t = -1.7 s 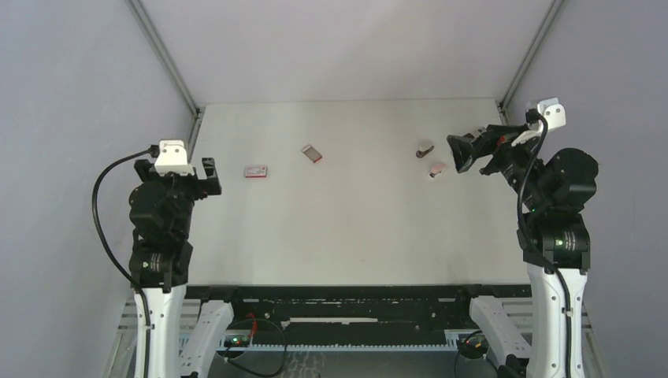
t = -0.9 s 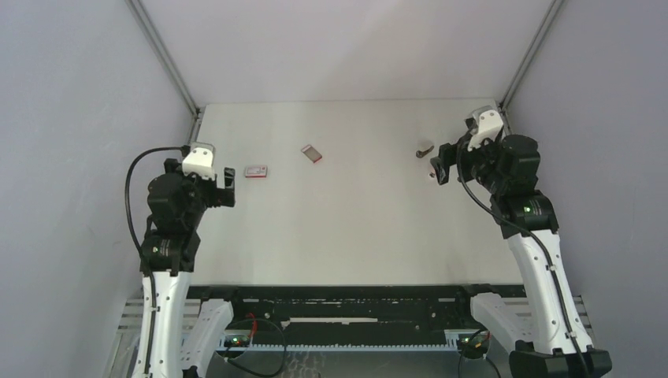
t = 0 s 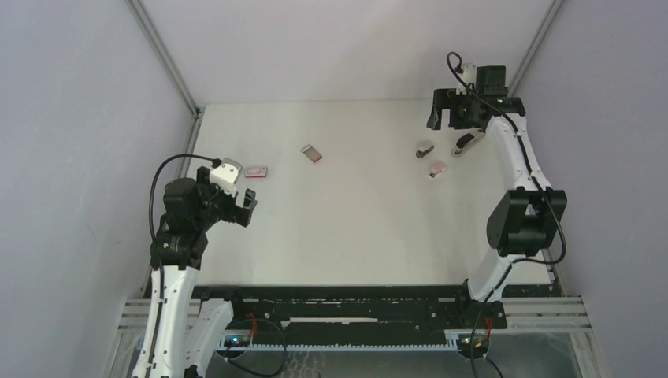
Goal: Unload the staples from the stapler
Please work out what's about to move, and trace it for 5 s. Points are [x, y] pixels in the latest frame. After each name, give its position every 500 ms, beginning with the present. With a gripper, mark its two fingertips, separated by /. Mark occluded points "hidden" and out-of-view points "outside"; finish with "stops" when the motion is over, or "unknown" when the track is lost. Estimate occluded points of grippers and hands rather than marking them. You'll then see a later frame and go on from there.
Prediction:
small pink stapler: [437, 170] [437, 170] [437, 170] [437, 170] [437, 170] [437, 170] [437, 170] [436, 170] [425, 172] [414, 174] [410, 173]
robot's right gripper: [427, 125]/[455, 123] [421, 139]/[447, 141] [421, 143]/[446, 146] [423, 144]/[448, 147] [424, 147]/[449, 152] [429, 153]/[454, 156] [426, 159]/[450, 162] [424, 163]/[447, 167] [415, 170]/[437, 174] [394, 183]/[417, 182] [407, 171]/[430, 154]

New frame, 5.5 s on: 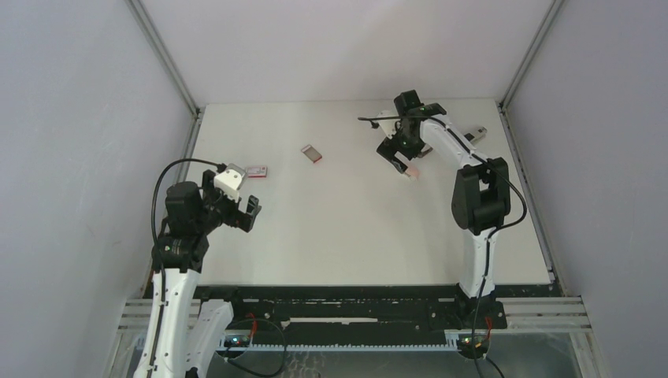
small pink stapler: [410, 172] [410, 172] [410, 172] [410, 173] [407, 176] [389, 180] [369, 184] [359, 187] [356, 192] stops
robot's left gripper: [232, 189]/[260, 206] [232, 189]/[260, 206] [232, 189]/[260, 206] [232, 189]/[260, 206] [232, 189]/[260, 206] [246, 190]/[270, 206] [289, 163]/[307, 174] [330, 169]/[344, 175] [349, 180]/[358, 186] [349, 184]/[358, 190] [343, 183]/[352, 187]
robot's right gripper: [401, 171]/[416, 150] [401, 175]/[412, 159] [402, 175]/[410, 163] [403, 173]/[408, 165] [403, 172]/[405, 168] [383, 173]/[385, 168] [364, 187]/[366, 181] [357, 191]/[359, 185] [356, 196]/[357, 190] [356, 200]/[357, 194] [358, 201]/[359, 195]

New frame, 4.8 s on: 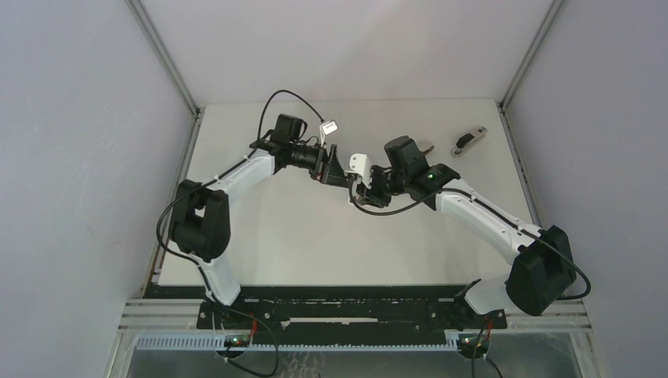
robot's left gripper: [343, 181]/[352, 186] [345, 191]/[355, 194] [348, 196]/[356, 198] [353, 201]/[356, 202] [354, 203]/[356, 203] [355, 203]/[356, 203] [352, 199]/[355, 199] [351, 195]/[354, 196] [348, 188]/[350, 189] [348, 189]/[351, 190] [351, 200]/[353, 202]
robot's right gripper: [358, 201]/[359, 195] [357, 201]/[358, 195] [356, 203]/[357, 197] [357, 204]/[357, 198] [356, 202]/[357, 196] [357, 202]/[358, 196] [351, 203]/[361, 179] [352, 191]/[369, 172] [367, 182]/[384, 169] [370, 184]/[386, 171] [366, 199]/[374, 180]

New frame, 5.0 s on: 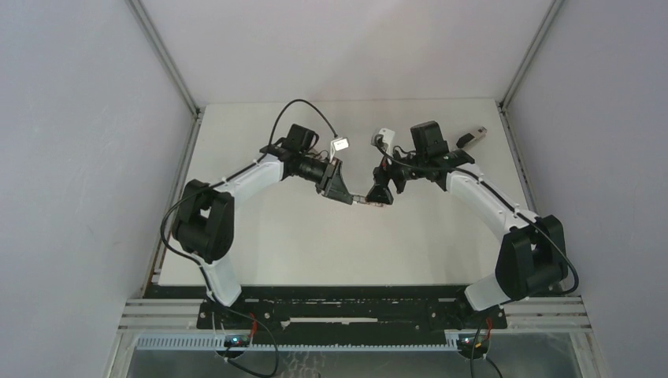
small pink stapler: [367, 202] [372, 215] [370, 215] [369, 215] [369, 215] [369, 217] [369, 219] [368, 218] [366, 214] [362, 209] [361, 209]
robot's left gripper: [351, 200]/[353, 202] [354, 212]/[355, 214] [353, 212]/[353, 214] [353, 213]/[353, 215] [352, 212]/[352, 214] [353, 213]/[353, 216] [353, 213]/[353, 215] [352, 209]/[352, 215] [319, 174]/[326, 183] [271, 167]/[289, 177] [249, 172]/[273, 186]
robot's right gripper: [366, 198]/[374, 180] [365, 210]/[368, 195] [364, 220]/[364, 207] [364, 221]/[363, 211] [361, 220]/[360, 210] [361, 217]/[359, 210] [363, 218]/[362, 214] [363, 218]/[362, 215] [364, 211]/[365, 207] [359, 204]/[361, 199] [358, 201]/[360, 195]

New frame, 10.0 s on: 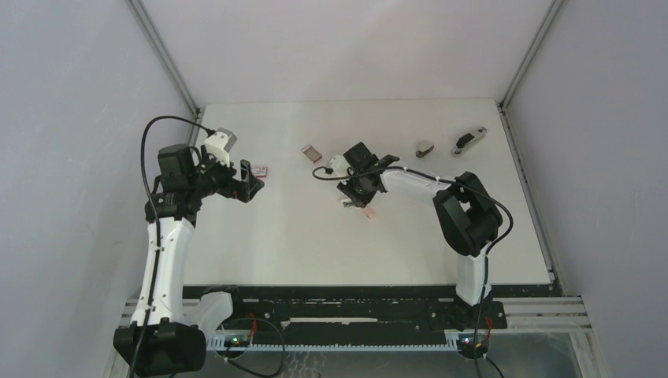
small pink stapler: [359, 207] hidden [350, 207] [348, 201] [345, 195] [346, 201] hidden hidden hidden [342, 211] [342, 208]
robot's right gripper: [357, 204]/[360, 200] [351, 197]/[353, 192] [344, 204]/[345, 199] [340, 203]/[340, 198] [340, 202]/[341, 197] [344, 198]/[345, 193] [347, 211]/[348, 205] [344, 220]/[348, 204] [355, 220]/[362, 207] [353, 222]/[358, 213] [354, 212]/[355, 211]

